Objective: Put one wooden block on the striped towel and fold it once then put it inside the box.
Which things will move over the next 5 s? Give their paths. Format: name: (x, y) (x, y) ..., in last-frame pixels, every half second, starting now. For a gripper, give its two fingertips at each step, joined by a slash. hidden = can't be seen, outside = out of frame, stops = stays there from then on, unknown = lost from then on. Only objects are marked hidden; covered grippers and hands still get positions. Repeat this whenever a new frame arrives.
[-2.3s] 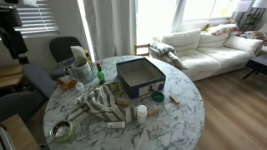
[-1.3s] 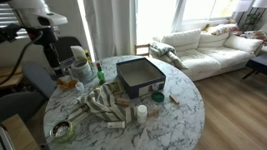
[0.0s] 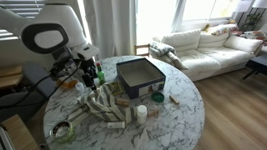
wooden block: (123, 102) (123, 102) (123, 102) (123, 102) (123, 102) (123, 102) (120, 96) (111, 90) (96, 97) (95, 101) (98, 98)
gripper: (95, 89)/(96, 78) (108, 100)/(108, 89) (116, 103)/(116, 93) (123, 106)/(122, 96) (122, 108)/(123, 99) (122, 107)/(122, 102) (123, 102)/(124, 97) (108, 95)/(109, 91) (92, 101)/(92, 97) (94, 107)/(93, 102) (97, 102)/(97, 97)

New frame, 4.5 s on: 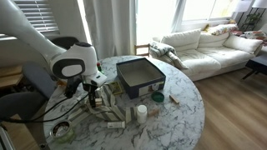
gripper: (94, 107)/(93, 102) (97, 101)/(97, 97) (99, 105)/(99, 99) (104, 98)/(103, 88) (101, 92)/(101, 82) (102, 91)/(105, 81) (106, 88)/(109, 82) (107, 87)/(110, 81) (109, 86)/(110, 83) (111, 85)/(111, 85) (107, 85)/(107, 85)

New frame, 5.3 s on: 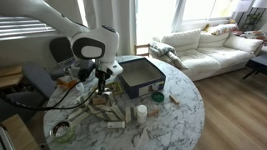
striped towel: (103, 108) (102, 109) (102, 109) (102, 109) (102, 110) (102, 110) (102, 110) (102, 109) (103, 109) (102, 105) (103, 91)
gripper: (100, 95)/(100, 94) (86, 105)/(86, 105) (88, 109)/(88, 109) (92, 111)/(92, 107) (95, 106)/(93, 98) (96, 101)/(97, 90) (96, 107)/(99, 95) (96, 108)/(99, 97) (99, 106)/(99, 100) (97, 98)/(98, 92) (97, 76)/(97, 71)

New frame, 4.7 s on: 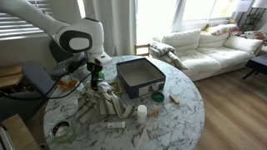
striped towel: (102, 101) (104, 86) (106, 77) (114, 56) (129, 49) (138, 56) (138, 67) (138, 76) (138, 80) stops
gripper: (96, 91)/(97, 86) (100, 69)/(100, 64) (102, 66)/(101, 62) (111, 39)/(108, 35) (129, 29)/(124, 26) (138, 49)/(134, 46) (138, 65)/(134, 61) (137, 76)/(134, 72) (139, 75)/(134, 68) (139, 59)/(133, 54) (133, 52)/(126, 48)

